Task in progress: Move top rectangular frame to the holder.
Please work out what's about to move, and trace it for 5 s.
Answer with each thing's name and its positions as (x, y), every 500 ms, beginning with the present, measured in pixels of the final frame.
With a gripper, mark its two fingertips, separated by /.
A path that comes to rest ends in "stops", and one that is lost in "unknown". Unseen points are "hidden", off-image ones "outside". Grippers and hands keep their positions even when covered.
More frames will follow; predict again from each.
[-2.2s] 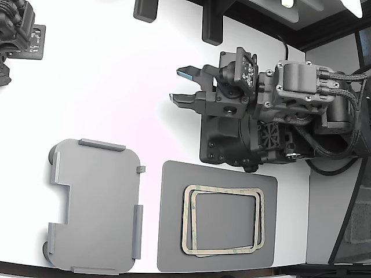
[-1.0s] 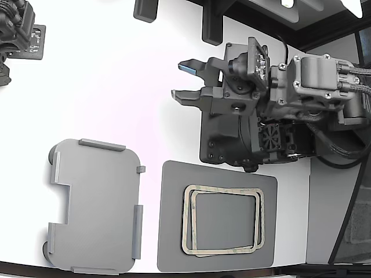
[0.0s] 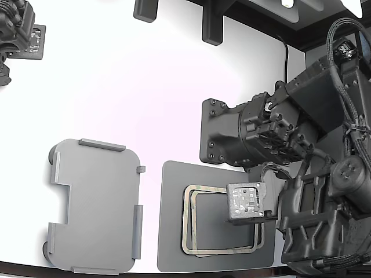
beige rectangular frame: (221, 221) (221, 221) (221, 221) (221, 221) (221, 221) (221, 220) (222, 220) (223, 220) (226, 229) (206, 242) (151, 235)
right gripper: (233, 198)/(233, 221) (229, 193)/(229, 214) (224, 189)/(224, 206) (221, 185)/(221, 199) (219, 185)/(219, 195) (218, 187)/(218, 191) (218, 187)/(218, 191) (218, 187)/(218, 191) (216, 192)/(216, 197) (203, 199)/(202, 203) (172, 196)/(171, 200)

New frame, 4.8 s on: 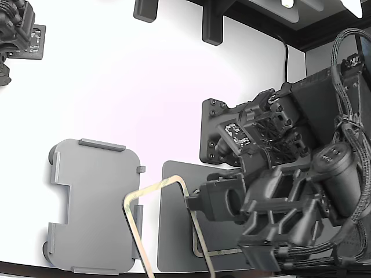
beige rectangular frame: (170, 241) (123, 225) (94, 215) (95, 209) (99, 207) (100, 207) (100, 208) (100, 208) (98, 208) stops
right gripper: (187, 199)/(186, 203) (149, 191)/(148, 195) (127, 186)/(126, 190) (128, 181)/(127, 185) (132, 180)/(131, 183) (133, 180)/(132, 184) (132, 181)/(131, 184) (133, 180)/(131, 185) (130, 177)/(124, 180) (158, 114)/(149, 130) (177, 74)/(169, 100)

